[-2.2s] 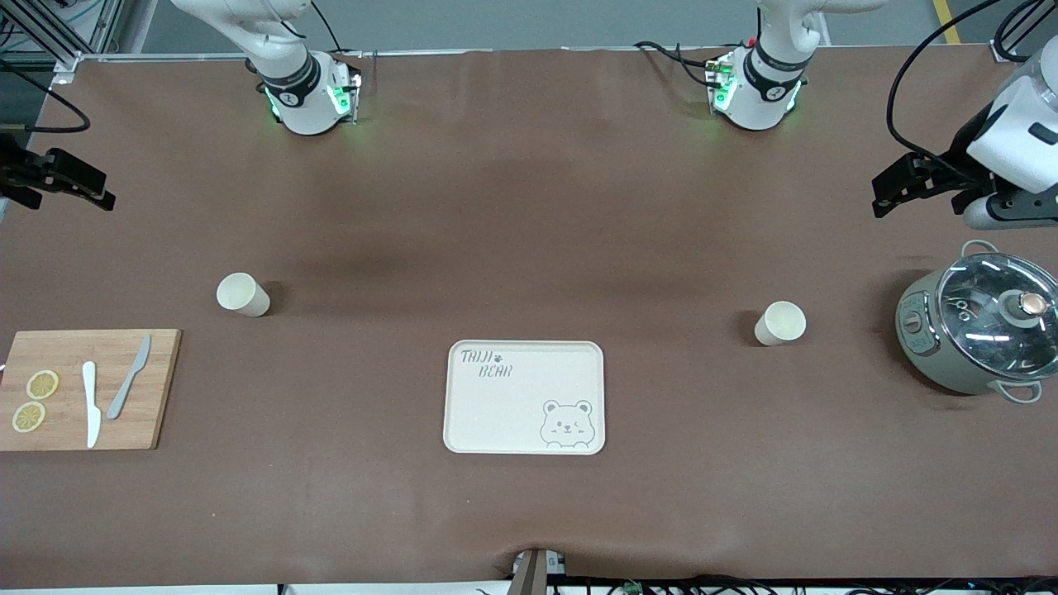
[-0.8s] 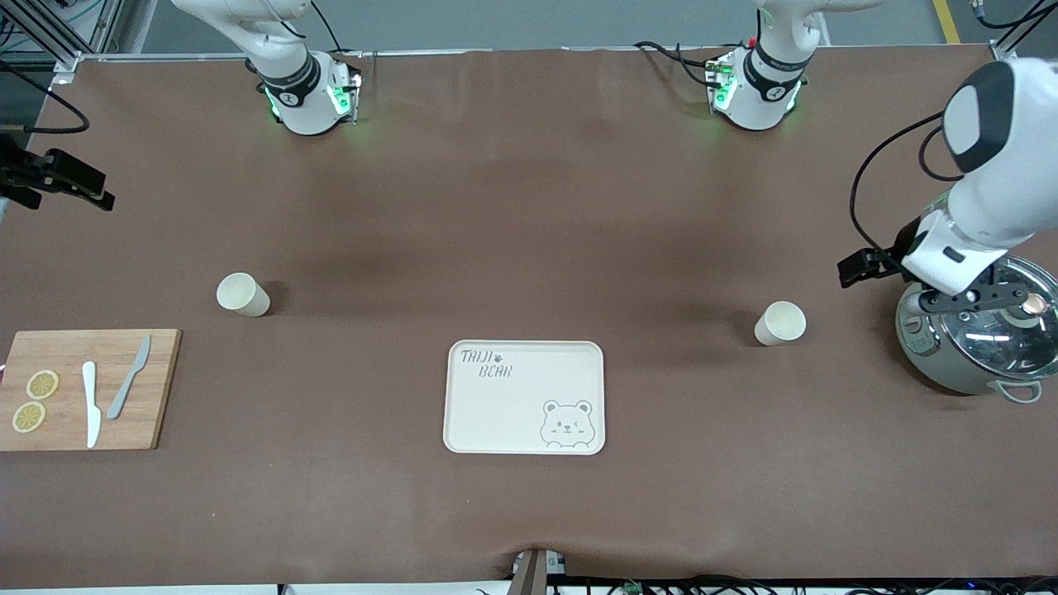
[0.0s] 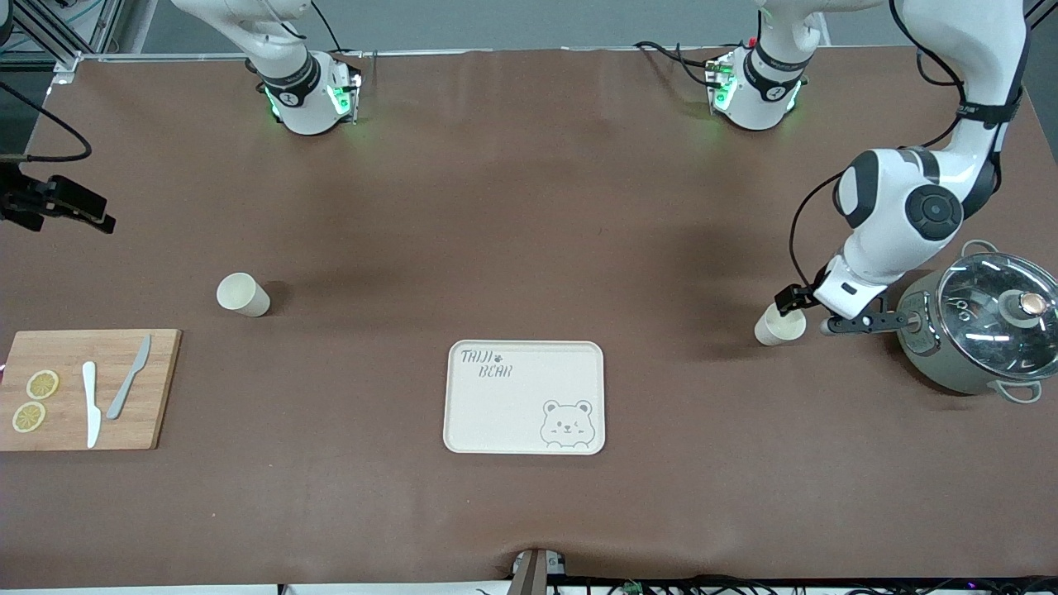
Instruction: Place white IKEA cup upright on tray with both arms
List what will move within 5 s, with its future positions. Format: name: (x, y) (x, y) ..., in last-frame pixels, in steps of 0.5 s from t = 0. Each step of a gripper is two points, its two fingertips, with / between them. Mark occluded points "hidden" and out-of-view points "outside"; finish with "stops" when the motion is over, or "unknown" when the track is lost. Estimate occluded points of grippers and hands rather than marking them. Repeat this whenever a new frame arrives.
white cup: (780, 322) (780, 322) (780, 322) (759, 329) (723, 340) (676, 353) (629, 366) (592, 373) (578, 380) (577, 387) (578, 394)
robot's left gripper: (784, 312)/(829, 309) (778, 315)/(816, 312) (779, 319)/(800, 318) (782, 329)/(783, 329) (747, 343)/(748, 343) (691, 352)/(693, 352) (645, 366)/(646, 366) (605, 372)/(607, 372) (591, 387)/(593, 387) (592, 391)/(594, 390) (580, 404)/(614, 397)
robot's right gripper: (44, 226)/(110, 228) (51, 258)/(115, 260) (91, 285)/(149, 287) (109, 294)/(162, 300) (124, 307)/(171, 315) (148, 320)/(189, 330) (177, 290)/(216, 300) (205, 277)/(228, 282) (226, 279)/(231, 280) (225, 283)/(226, 283) (210, 299)/(211, 299)

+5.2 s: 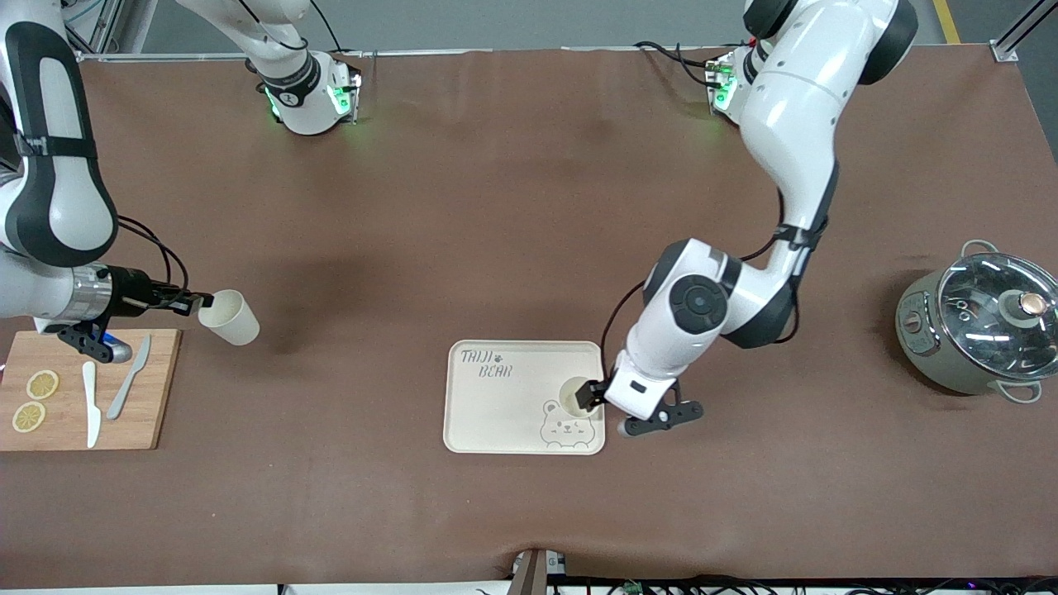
white cup: (230, 317) (260, 329) (307, 344) (378, 364) (438, 376) (467, 372) stops
robot's left gripper: (589, 407)/(633, 395) (663, 400)/(713, 381) (766, 375)/(820, 356) (882, 345)/(945, 333) (942, 303)/(1008, 290) (969, 279)/(1039, 268) (974, 247)/(1047, 237) (965, 233)/(1037, 223) (967, 228)/(1039, 218) (958, 228)/(1030, 219) (945, 229)/(1016, 220)
robot's right gripper: (210, 300)/(210, 300) (242, 310)/(242, 310) (294, 322)/(294, 323) (372, 362)/(372, 362) (438, 352)/(438, 353) (471, 349)/(471, 350) (468, 356)/(469, 357) (459, 346)/(467, 369) (445, 340)/(461, 382) (450, 336)/(466, 381) (399, 367)/(418, 413)

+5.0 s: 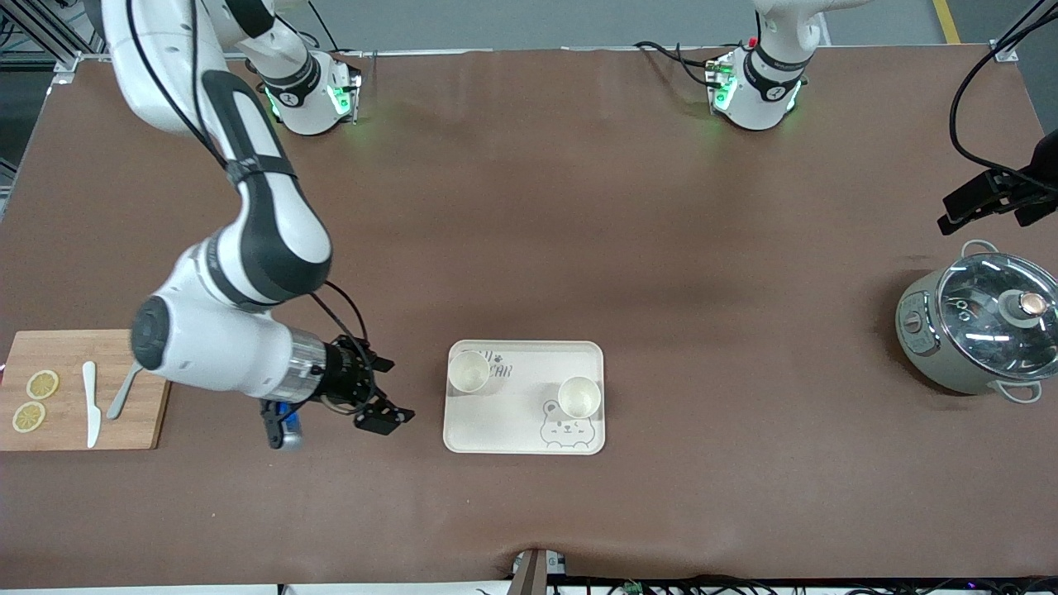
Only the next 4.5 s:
robot's left gripper: (945, 229)/(1016, 221) (944, 230)/(1015, 222) (942, 234)/(1012, 225) (940, 245)/(1009, 237) (955, 243)/(1027, 235) (960, 243)/(1032, 234) (959, 243)/(1030, 234) (958, 241)/(1030, 232) (952, 234)/(1023, 226) (941, 228)/(1012, 221)
robot's right gripper: (392, 368)/(411, 414) (294, 337)/(315, 383) (164, 299)/(205, 329) (93, 263)/(149, 268) (95, 244)/(156, 247) (79, 246)/(143, 246) (68, 228)/(134, 228) (68, 227)/(135, 226) (55, 227)/(123, 227) (45, 226)/(114, 226)

